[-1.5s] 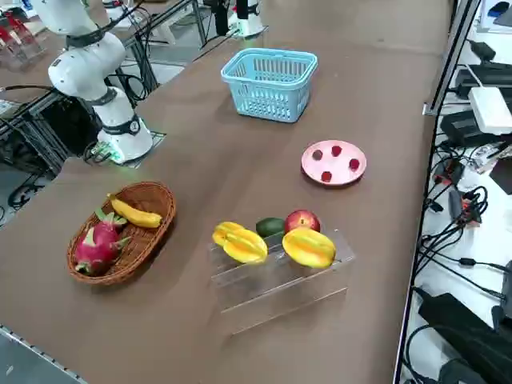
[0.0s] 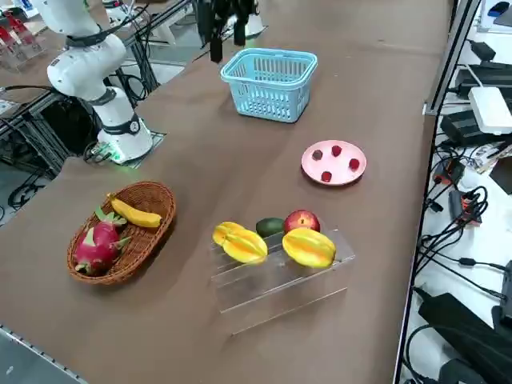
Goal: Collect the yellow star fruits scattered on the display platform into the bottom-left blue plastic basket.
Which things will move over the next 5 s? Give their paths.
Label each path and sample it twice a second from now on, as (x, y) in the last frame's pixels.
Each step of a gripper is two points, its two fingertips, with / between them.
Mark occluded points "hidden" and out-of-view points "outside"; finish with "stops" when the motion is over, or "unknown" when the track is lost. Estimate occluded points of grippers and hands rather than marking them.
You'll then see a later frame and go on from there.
gripper: (217, 59)/(241, 44) (222, 116)/(245, 95) (257, 161)/(273, 138) (271, 195)/(287, 168) (281, 222)/(299, 191) (279, 244)/(299, 211) (281, 253)/(302, 219) (285, 258)/(306, 224) (294, 260)/(313, 226) (298, 259)/(310, 238) (303, 253)/(308, 244)

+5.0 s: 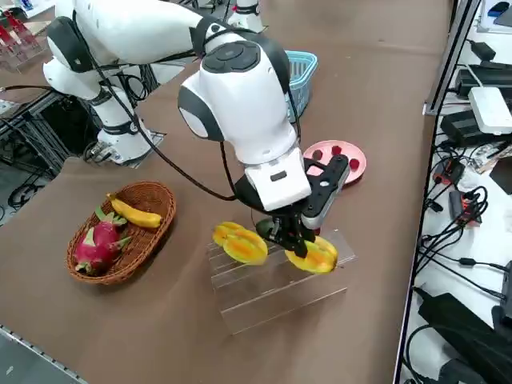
large yellow star fruit: (312, 254) (304, 196) (296, 138) (287, 90) (277, 69) (266, 61) (254, 92) (258, 93) (263, 94) stops
gripper: (303, 253)/(308, 244) (298, 246)/(303, 238) (281, 176)/(286, 169) (285, 75)/(291, 71) (274, 47)/(279, 44) (265, 50)/(270, 47) (255, 57)/(272, 49) (249, 57)/(274, 48) (222, 114)/(249, 97) (193, 188)/(222, 163) (200, 254)/(228, 226)

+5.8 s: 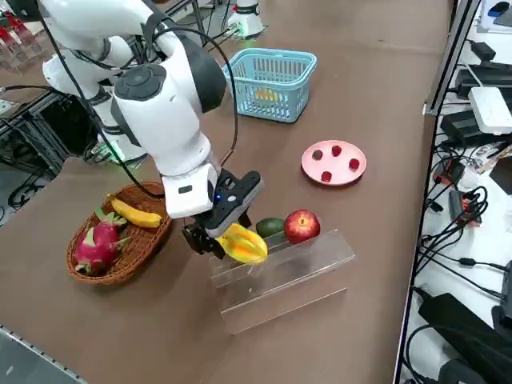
yellow star fruit: (245, 246) (245, 246) (245, 246) (245, 246) (246, 247) (246, 234) (245, 182) (252, 113) (256, 84) (256, 92) (255, 101)
gripper: (220, 257)/(247, 226) (223, 262)/(250, 232) (227, 259)/(253, 230) (227, 259)/(251, 232) (235, 254)/(248, 240) (241, 245)/(247, 238) (240, 181)/(246, 176) (246, 97)/(251, 94) (258, 60)/(263, 58) (256, 48)/(263, 47) (247, 52)/(269, 46)

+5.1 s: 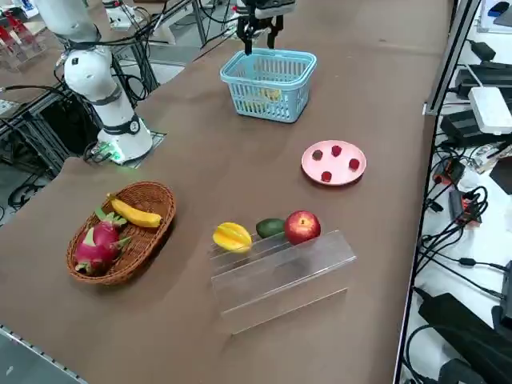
yellow star fruit: (232, 237) (232, 237) (232, 237) (232, 237) (232, 237) (232, 237) (232, 237) (232, 237) (232, 238) (233, 238) (231, 218)
gripper: (249, 53)/(272, 47) (244, 99)/(270, 91) (221, 172)/(246, 156) (194, 224)/(219, 201) (207, 237)/(230, 213) (201, 245)/(225, 222) (211, 244)/(235, 220) (215, 246)/(238, 223) (218, 246)/(237, 227) (229, 238)/(234, 233) (228, 228)/(232, 223)

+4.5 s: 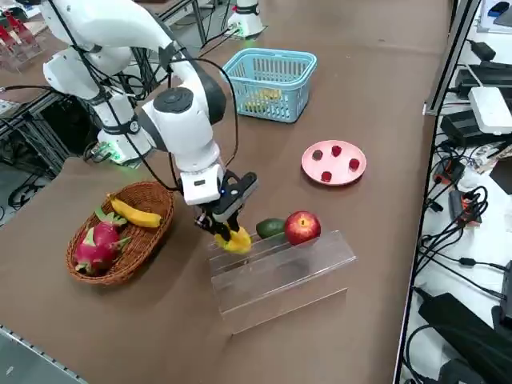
yellow star fruit: (233, 238) (231, 218) (238, 137) (242, 103) (244, 91) (247, 79) (249, 67) (251, 55) (254, 62) (258, 76) (261, 89)
gripper: (229, 238)/(234, 233) (228, 228)/(232, 223) (232, 139)/(237, 135) (252, 79)/(257, 77) (252, 79)/(257, 77) (253, 77)/(258, 75) (258, 61)/(263, 60) (253, 47)/(258, 46) (260, 38)/(265, 37) (267, 46)/(270, 45) (255, 54)/(269, 49)

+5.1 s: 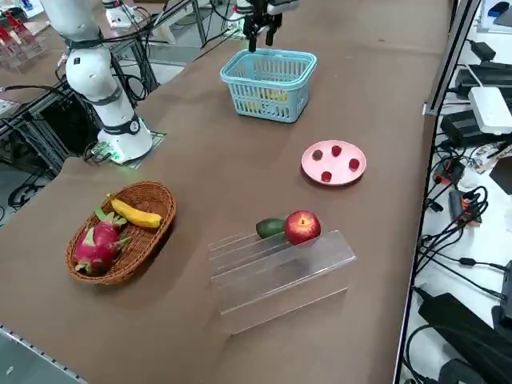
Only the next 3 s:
gripper: (253, 51)/(270, 45) (240, 45)/(261, 36) (200, 51)/(225, 36) (197, 39)/(221, 23) (219, 35)/(241, 20) (230, 39)/(250, 25) (220, 34)/(241, 21)

